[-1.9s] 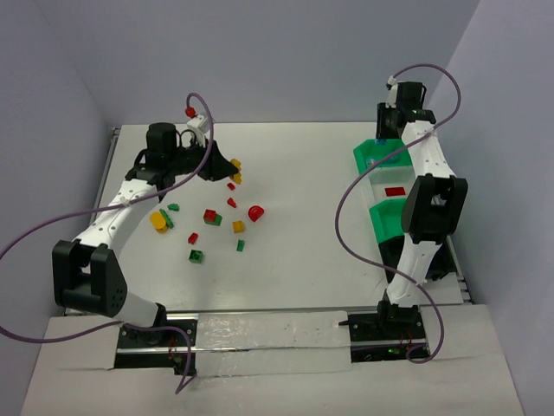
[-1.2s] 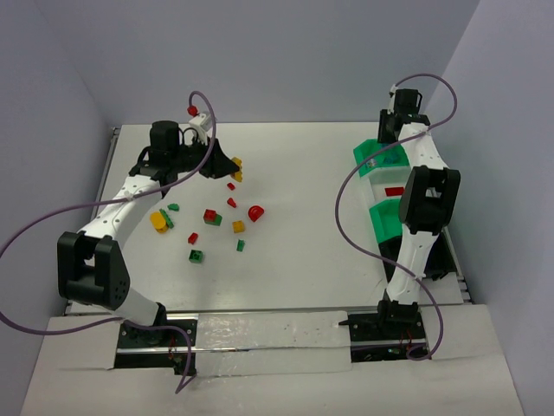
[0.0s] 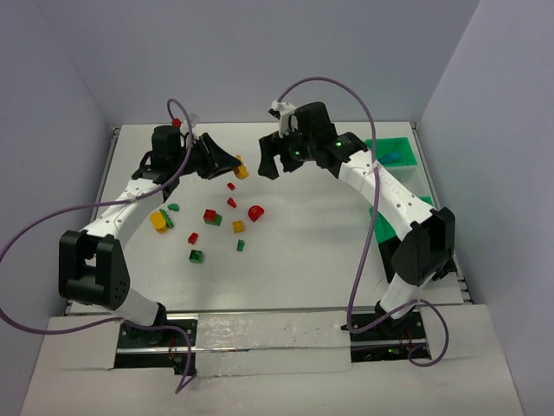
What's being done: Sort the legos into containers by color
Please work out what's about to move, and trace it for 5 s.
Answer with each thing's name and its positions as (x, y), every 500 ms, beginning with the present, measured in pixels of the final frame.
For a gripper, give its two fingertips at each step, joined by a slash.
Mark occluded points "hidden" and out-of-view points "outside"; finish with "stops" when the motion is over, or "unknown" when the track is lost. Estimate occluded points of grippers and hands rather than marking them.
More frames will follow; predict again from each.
rectangular yellow lego brick: (241, 167) (245, 169) (247, 168) (269, 165) (329, 158) (373, 173) (392, 198) (404, 219) (415, 215) (415, 221) (415, 224)
robot's left gripper: (235, 166)/(240, 162) (242, 168)/(247, 163) (244, 164)/(248, 159) (234, 176)/(249, 163) (211, 161)/(232, 166) (204, 152)/(224, 158) (190, 139)/(209, 147) (185, 140)/(204, 148) (184, 142)/(204, 149) (182, 146)/(202, 155) (191, 161)/(206, 173)
robot's right gripper: (259, 172)/(279, 160) (238, 172)/(258, 162) (243, 170)/(254, 164) (257, 178)/(263, 174) (335, 163)/(342, 159) (377, 181)/(385, 178) (396, 206)/(402, 202) (406, 227)/(412, 222) (414, 219)/(420, 215) (409, 220)/(422, 213) (395, 187)/(419, 176)

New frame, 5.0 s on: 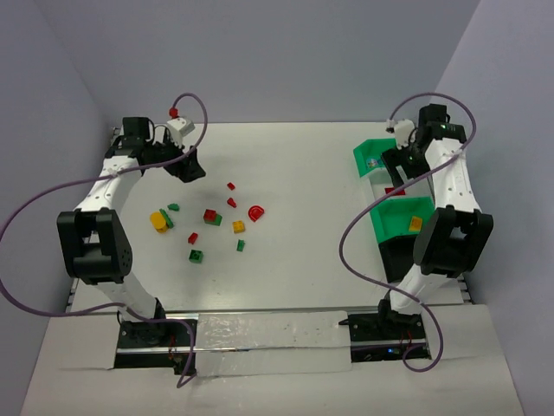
square red lego brick: (209, 215) (209, 215) (209, 215) (209, 215) (208, 215) (208, 214) (224, 157) (236, 136) (244, 140) stops
green lego brick: (214, 219) (214, 219) (214, 219) (214, 219) (213, 219) (213, 219) (233, 160) (245, 138) (251, 142) (252, 144) (254, 147)
robot's left gripper: (191, 161)/(206, 173) (225, 186)/(237, 199) (203, 197)/(220, 206) (201, 208)/(216, 214) (202, 215)/(216, 220) (204, 216)/(213, 219) (222, 161)/(228, 163) (240, 137)/(241, 134) (244, 145)/(245, 142) (246, 148)/(246, 146) (246, 148)/(247, 146)
robot's right gripper: (395, 187)/(419, 176) (343, 174)/(367, 161) (342, 173)/(366, 161) (342, 177)/(366, 166) (342, 177)/(366, 166) (342, 179)/(366, 168) (325, 166)/(347, 157) (283, 152)/(299, 128) (254, 154)/(264, 127) (252, 155)/(259, 131) (249, 156)/(254, 139)

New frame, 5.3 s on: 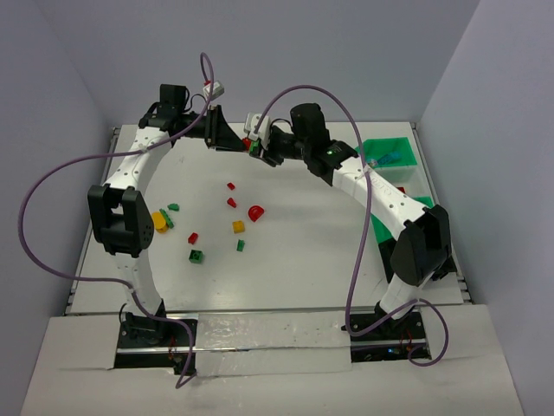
square red lego brick: (246, 144) (225, 127) (232, 131) (242, 137) (241, 138) (241, 140) (240, 142) (241, 140) (243, 140) hidden hidden
green lego brick: (255, 148) (272, 162) hidden hidden hidden (421, 257) (406, 258) hidden hidden hidden hidden
robot's left gripper: (246, 148)/(247, 146) (236, 139)/(237, 136) (229, 134)/(233, 134) (239, 135)/(244, 138) (239, 140)/(244, 143) (238, 142)/(243, 145) (238, 144)/(243, 146) (243, 140)/(244, 142) (235, 144)/(240, 150) (249, 141)/(254, 150) (250, 139)/(255, 147)
robot's right gripper: (249, 154)/(252, 142) (259, 166)/(261, 155) (339, 169)/(345, 158) (382, 218)/(389, 208) (404, 248)/(413, 242) (417, 263)/(427, 258) (406, 249)/(434, 238) (311, 154)/(330, 133) (264, 134)/(279, 123) (245, 148)/(257, 142) (250, 144)/(259, 143)

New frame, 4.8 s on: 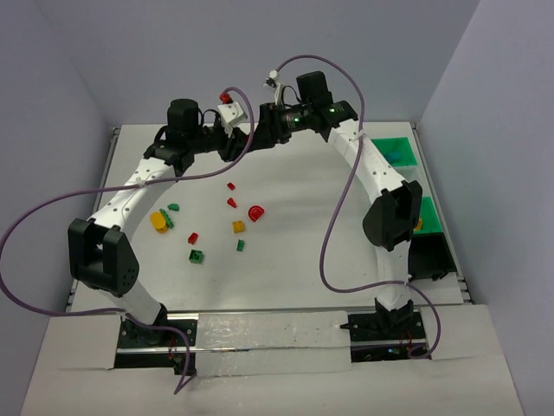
square red lego brick: hidden (255, 144) (258, 146) (310, 153) (374, 161) (402, 179) hidden hidden (408, 192) stops
robot's left gripper: (250, 139)/(255, 148) (252, 141)/(256, 150) (255, 142)/(260, 152) (248, 133)/(263, 156) (238, 130)/(258, 148) (222, 129)/(245, 139) (210, 139)/(234, 146) (191, 139)/(215, 143) (187, 146)/(211, 149) stops
robot's right gripper: (246, 148)/(255, 144) (257, 137)/(266, 137) (250, 144)/(259, 143) (262, 150)/(265, 149) (383, 146)/(390, 146) (397, 177)/(404, 177) (384, 182)/(405, 181) (278, 190)/(293, 175) (252, 208)/(266, 189) (250, 221)/(264, 202) (252, 220)/(265, 203)

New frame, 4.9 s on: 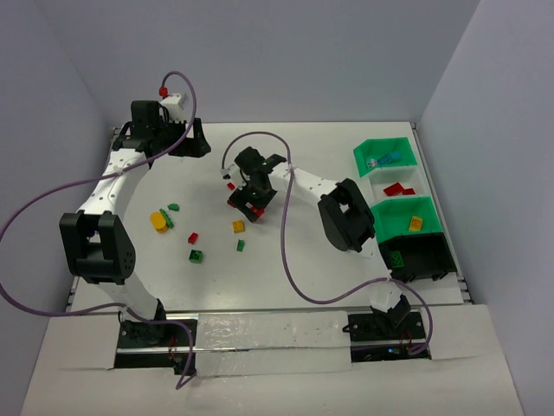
rounded red lego arch: (255, 212) (257, 211) hidden hidden (408, 180) (401, 186) (399, 191) stops
robot's left gripper: (186, 146)/(210, 149) (186, 146)/(210, 149) (187, 146)/(210, 149) (192, 149)/(215, 151) (203, 145)/(225, 149) (203, 145)/(225, 148) (203, 158)/(222, 168) (197, 193)/(209, 209) (229, 209)/(233, 226) (238, 218)/(241, 233) (238, 222)/(240, 231)
robot's right gripper: (251, 221)/(265, 204) (252, 220)/(264, 205) (259, 219)/(267, 209) (335, 161)/(348, 155) (398, 179)/(413, 178) (397, 185)/(411, 185) (386, 187)/(411, 184) (355, 173)/(380, 165) (348, 174)/(372, 166) stops

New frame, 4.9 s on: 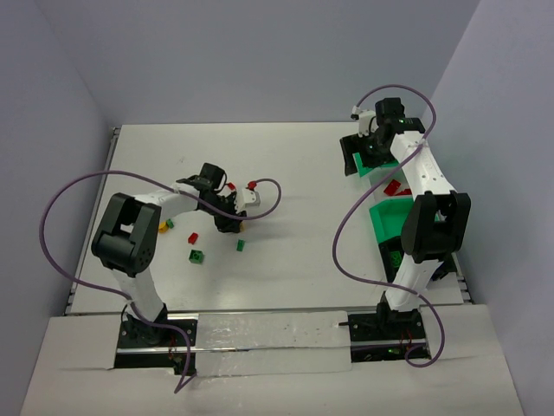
square yellow lego brick: (238, 226) (242, 210) (265, 168) hidden hidden (295, 159) (379, 178) (405, 216) (409, 214) (404, 216) (402, 218)
robot's left gripper: (238, 222)/(240, 232) (242, 206)/(244, 215) (262, 164)/(266, 174) (271, 162)/(275, 172) (275, 159)/(278, 169) (268, 146)/(281, 174) (244, 146)/(262, 167) (228, 151)/(249, 164) (219, 164)/(239, 174) (216, 182)/(233, 191) (223, 198)/(237, 208)
robot's right gripper: (346, 174)/(370, 167) (326, 173)/(347, 171) (287, 159)/(301, 156) (273, 165)/(283, 163) (271, 165)/(276, 165) (284, 162)/(287, 162) (378, 178)/(383, 176) (399, 218)/(406, 217) (406, 215)/(413, 214) (401, 216)/(420, 214) (398, 193)/(422, 191)

